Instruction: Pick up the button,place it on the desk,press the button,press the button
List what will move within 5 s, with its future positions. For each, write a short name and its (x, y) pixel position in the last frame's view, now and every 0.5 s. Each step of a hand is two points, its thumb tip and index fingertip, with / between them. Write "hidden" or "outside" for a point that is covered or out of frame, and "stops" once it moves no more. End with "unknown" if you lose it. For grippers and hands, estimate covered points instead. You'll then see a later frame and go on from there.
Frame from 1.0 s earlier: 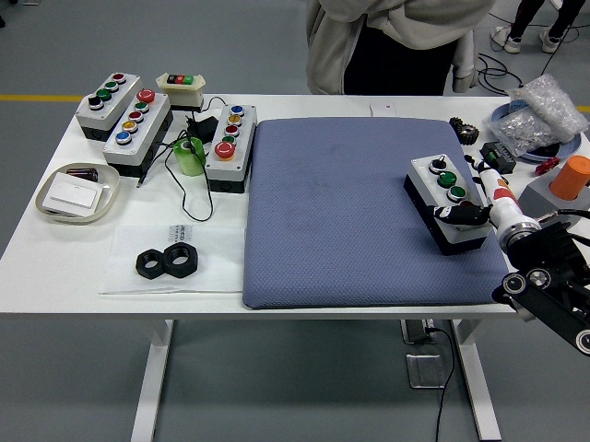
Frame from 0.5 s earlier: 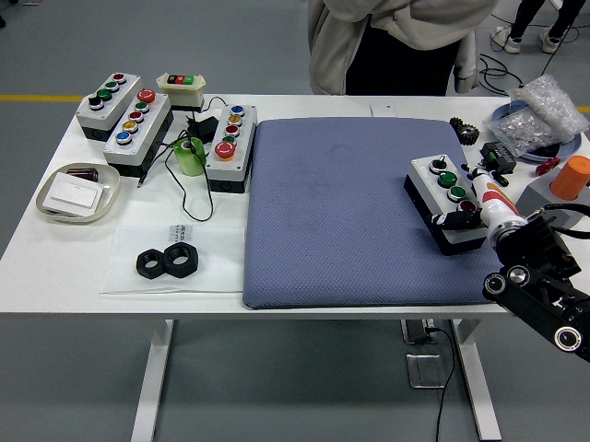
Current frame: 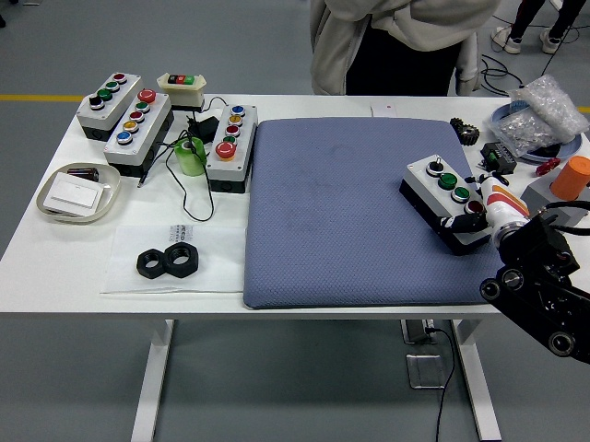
grey four-button control box with selector switch: (446, 204) (451, 202) (390, 210) (351, 229) (354, 234) (368, 234) stops
white and black robot hand: (439, 222)/(466, 180) (447, 218)/(471, 176) (391, 225)/(401, 182) (362, 246)/(357, 201) (369, 245)/(355, 183) (390, 229)/(376, 159) (413, 186)/(413, 121) (408, 217)/(393, 201) (413, 222)/(398, 210) (416, 229)/(403, 217) (413, 227)/(399, 216)

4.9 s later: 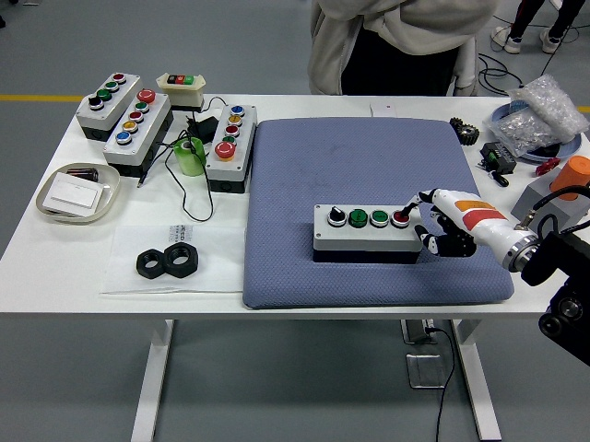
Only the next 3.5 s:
grey four-button control box with selector switch: (368, 234) (368, 234) (368, 234) (368, 234) (368, 234) (368, 234) (411, 202) (449, 205)
white and black robot hand: (416, 227)/(402, 215) (400, 225)/(385, 216) (392, 225)/(377, 215) (392, 222)/(379, 207) (441, 134)/(451, 87) (531, 119)/(548, 74) (550, 123)/(572, 81) (561, 124)/(582, 83)
human hand: outside outside outside outside outside (410, 218)/(377, 240) (438, 176)/(429, 223) (475, 181)/(470, 230)

